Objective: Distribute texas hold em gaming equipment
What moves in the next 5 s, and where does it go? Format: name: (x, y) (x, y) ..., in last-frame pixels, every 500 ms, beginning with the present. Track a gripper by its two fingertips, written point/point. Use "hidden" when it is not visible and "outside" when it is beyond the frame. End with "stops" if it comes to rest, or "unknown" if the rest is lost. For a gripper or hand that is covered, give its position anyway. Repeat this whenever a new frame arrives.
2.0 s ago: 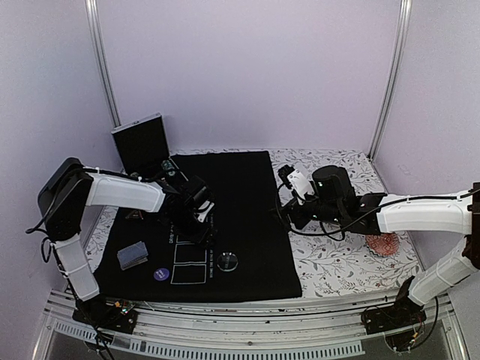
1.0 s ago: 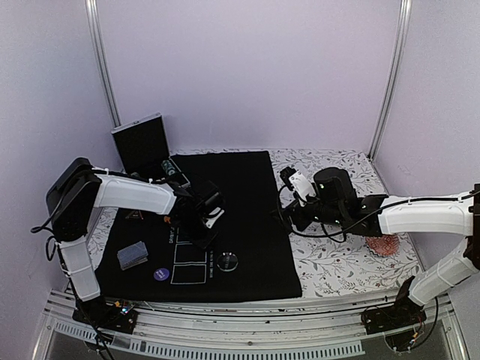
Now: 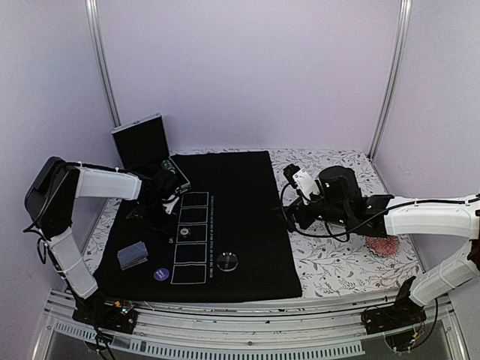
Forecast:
red and black poker chip stack: (185, 233) (185, 233) (185, 233) (185, 233) (185, 233) (185, 233) (185, 233) (183, 233) (163, 223) (147, 216) (151, 221)
left gripper: (159, 236)/(169, 231) (150, 229)/(160, 225) (147, 228)/(159, 224) (153, 222)/(166, 218) (169, 227)/(182, 223) (179, 235)/(191, 231) (179, 236)/(190, 232) (179, 236)/(188, 231) (158, 224)/(168, 220) (142, 217)/(152, 214) (147, 222)/(156, 219)
right gripper: (271, 209)/(274, 212) (275, 211)/(277, 214) (277, 212)/(279, 215) (278, 212)/(281, 215) stops

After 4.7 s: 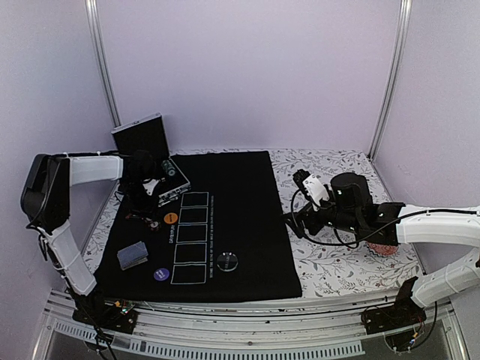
left gripper: (145, 220)/(155, 217) (148, 223)/(157, 220) (147, 223)/(159, 220) (154, 193)/(163, 187) (164, 158)/(173, 150) (165, 166)/(174, 160) (165, 173)/(175, 168) stops

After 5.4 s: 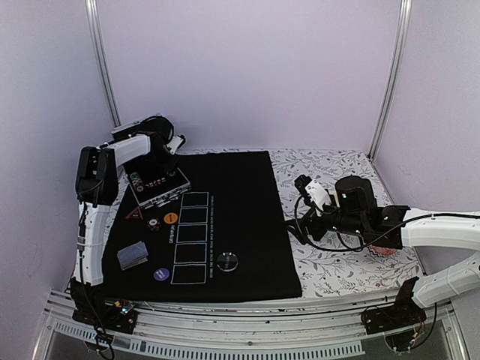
green and white poker chip stack: (171, 173) hidden hidden hidden hidden hidden hidden hidden hidden hidden (201, 237)
green and white poker chip: (172, 173) hidden hidden hidden hidden hidden hidden hidden hidden hidden (202, 235)
left gripper: (166, 173)/(175, 169) (165, 175)/(175, 171) (165, 175)/(175, 172) (166, 175)/(175, 172) (166, 176)/(176, 173) (167, 178)/(177, 174) (168, 178)/(178, 173) (169, 177)/(179, 172) (168, 172)/(177, 167) (170, 182)/(179, 174) (194, 235)/(199, 225)

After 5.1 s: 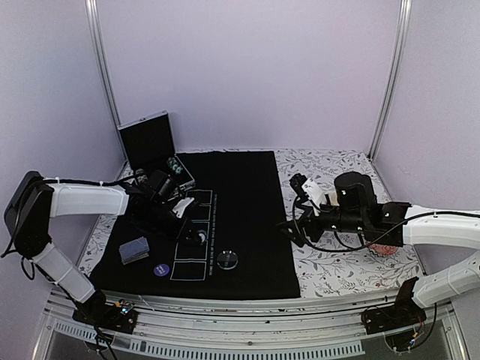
green and white poker chip stack: (201, 237) (202, 251) (203, 254) (202, 252) (201, 252) hidden hidden hidden hidden (161, 244) (161, 245)
left gripper: (197, 243)/(203, 232) (198, 256)/(203, 246) (199, 258)/(204, 248) (197, 254)/(205, 244) (196, 248)/(206, 239) (199, 258)/(210, 249) (198, 256)/(209, 249) (188, 252)/(198, 247) (166, 250)/(176, 245) (156, 245)/(168, 241) (160, 244)/(174, 240)
right gripper: (275, 224)/(277, 227) (254, 239)/(257, 243) (238, 246)/(241, 250) (233, 247)/(236, 252) (234, 248)/(237, 252) (235, 249)/(238, 254) (236, 251)/(239, 255) (238, 252)/(241, 257) (240, 254)/(243, 259) stops

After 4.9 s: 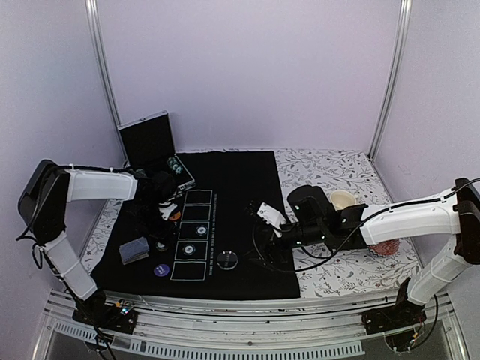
green and white poker chip: (189, 250) (189, 250) (189, 250) (190, 251) (190, 251) (189, 251) (189, 251) (188, 251) (167, 235) (192, 251) (200, 255)
left gripper: (156, 243)/(170, 239) (184, 251)/(196, 245) (184, 252)/(196, 246) (183, 249)/(195, 244) (184, 252)/(195, 247) (184, 253)/(194, 249) (184, 253)/(194, 249) (184, 253)/(194, 248) (162, 235)/(172, 231) (160, 232)/(169, 228) (165, 232)/(175, 227)

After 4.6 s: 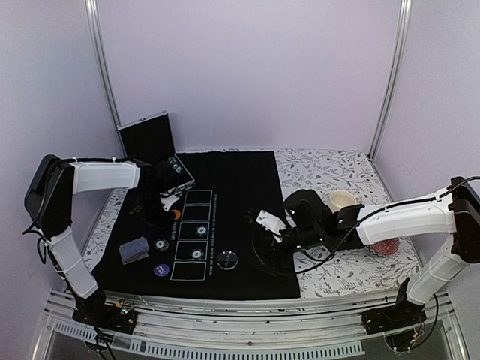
green and white poker chip: (201, 230) (201, 230) (201, 230) (201, 230) hidden (183, 228) (183, 228) (183, 228) (182, 227) (174, 224) (159, 241)
left gripper: (160, 232)/(169, 228) (165, 232)/(176, 227) (186, 230)/(198, 224) (192, 231)/(203, 227) (188, 231)/(198, 227) (176, 228)/(187, 225) (176, 228)/(187, 225) (179, 229)/(189, 226) (178, 228)/(187, 225) (169, 226)/(179, 222) (155, 241)/(164, 238)

